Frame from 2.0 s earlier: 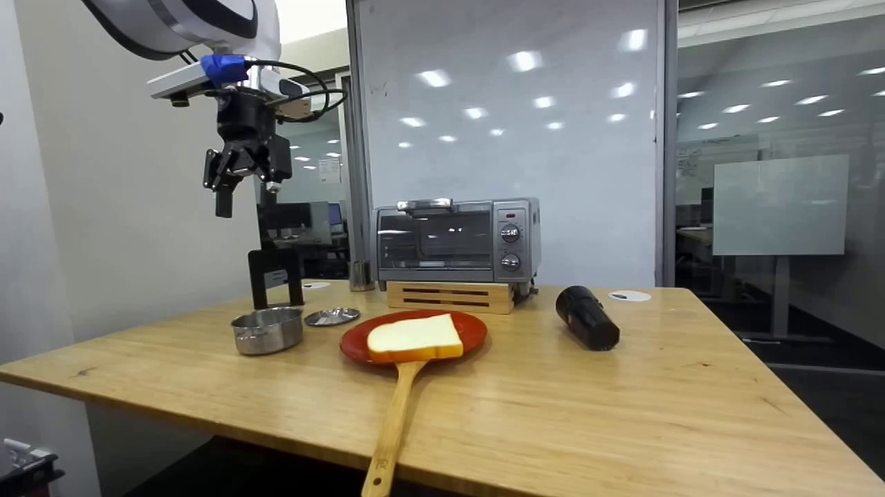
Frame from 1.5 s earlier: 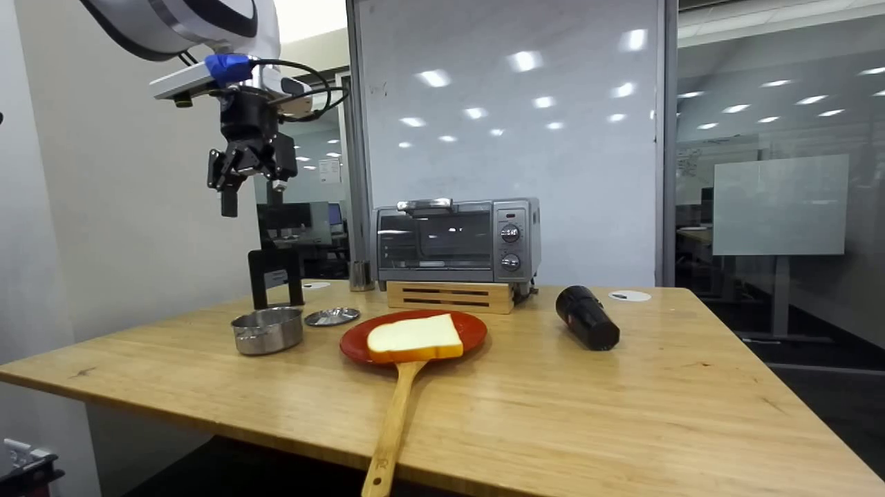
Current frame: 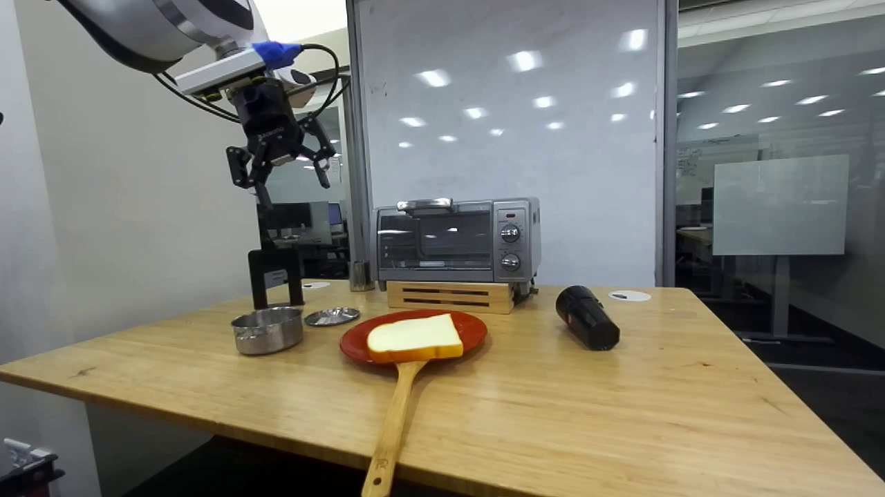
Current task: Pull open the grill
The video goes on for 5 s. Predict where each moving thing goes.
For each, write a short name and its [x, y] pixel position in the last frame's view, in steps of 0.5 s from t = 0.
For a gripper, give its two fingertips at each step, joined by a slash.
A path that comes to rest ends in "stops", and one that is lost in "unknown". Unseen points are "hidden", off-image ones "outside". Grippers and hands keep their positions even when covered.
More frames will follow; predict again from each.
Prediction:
gripper: [324, 188]/[270, 209] [320, 189]/[271, 209] [348, 163]/[305, 185] [356, 165]/[312, 186] [367, 160]/[326, 181] [402, 152]/[360, 170] [419, 158]/[375, 175] [421, 158]/[379, 174] [431, 169]/[397, 186] [429, 179]/[405, 199] [428, 186]/[408, 210]

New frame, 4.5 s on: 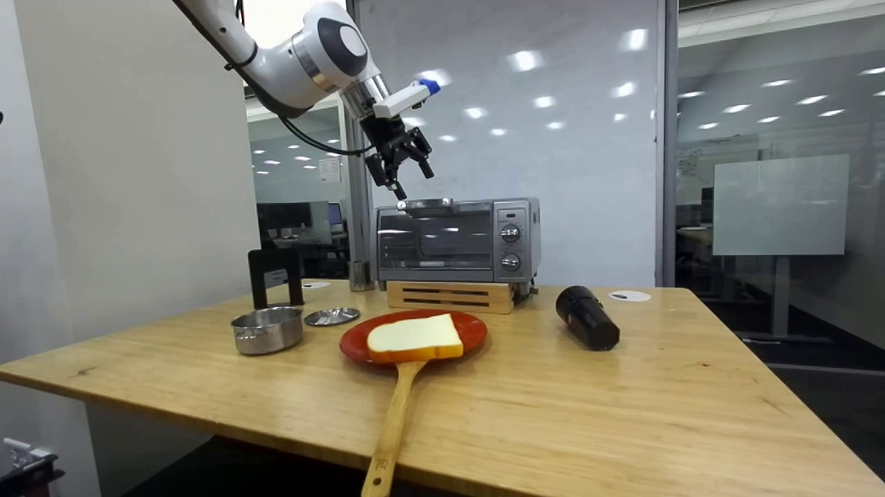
gripper: [429, 179]/[404, 199] [428, 186]/[408, 209] [429, 195]/[410, 219] [429, 198]/[410, 222] [431, 198]/[413, 222] [436, 207]/[416, 228] [434, 212]/[412, 230] [432, 216]/[410, 233] [433, 224]/[410, 242] [427, 231]/[402, 250] [409, 234]/[384, 253]

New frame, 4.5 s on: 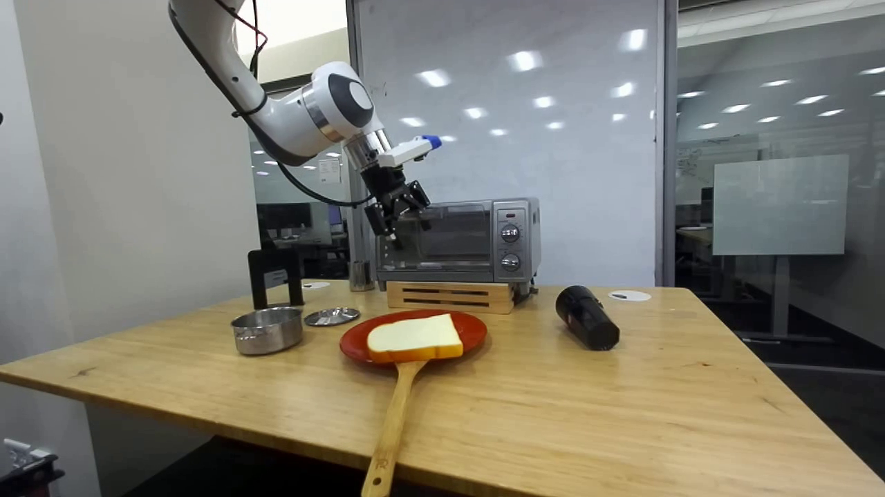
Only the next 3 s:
glass toaster oven door with handle: [427, 244] [424, 251] [420, 263] [417, 283] [415, 297] stops
slice of bread: [415, 338] [415, 338] [414, 335] [413, 327] [406, 334] [399, 351] [398, 353]
wooden spatula: [396, 411] [396, 411] [395, 408] [395, 401] [387, 409] [378, 425] [376, 427]
gripper: [428, 231]/[403, 249] [410, 234]/[385, 253] [401, 234]/[374, 253] [398, 239]/[369, 257] [399, 250]/[364, 263] [402, 238]/[366, 253] [397, 204]/[357, 219]

